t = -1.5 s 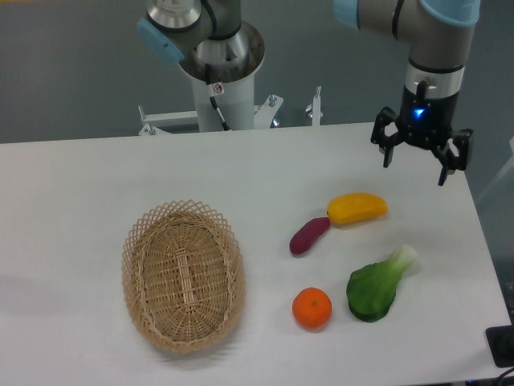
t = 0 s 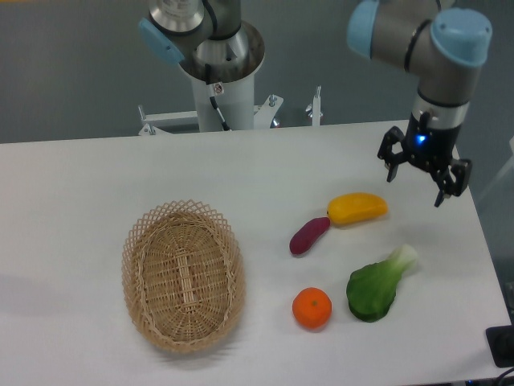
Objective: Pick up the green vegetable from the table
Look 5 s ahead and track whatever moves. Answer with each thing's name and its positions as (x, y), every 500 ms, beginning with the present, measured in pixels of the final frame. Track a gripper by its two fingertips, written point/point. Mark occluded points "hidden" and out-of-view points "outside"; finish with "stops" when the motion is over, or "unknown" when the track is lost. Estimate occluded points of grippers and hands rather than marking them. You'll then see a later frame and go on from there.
green bok choy: (378, 285) (378, 285) (378, 285) (378, 286) (379, 286) (379, 287) (380, 288) (386, 289) (389, 288) (372, 279) (344, 262)
gripper: (436, 199)/(392, 177) (437, 240)/(397, 215) (425, 264)/(389, 237) (419, 276)/(385, 249) (414, 275)/(380, 248) (410, 275)/(381, 252) (409, 275)/(391, 261) (410, 273)/(394, 262) (429, 265)/(412, 256) (394, 264)/(373, 257) (367, 237)/(345, 231)

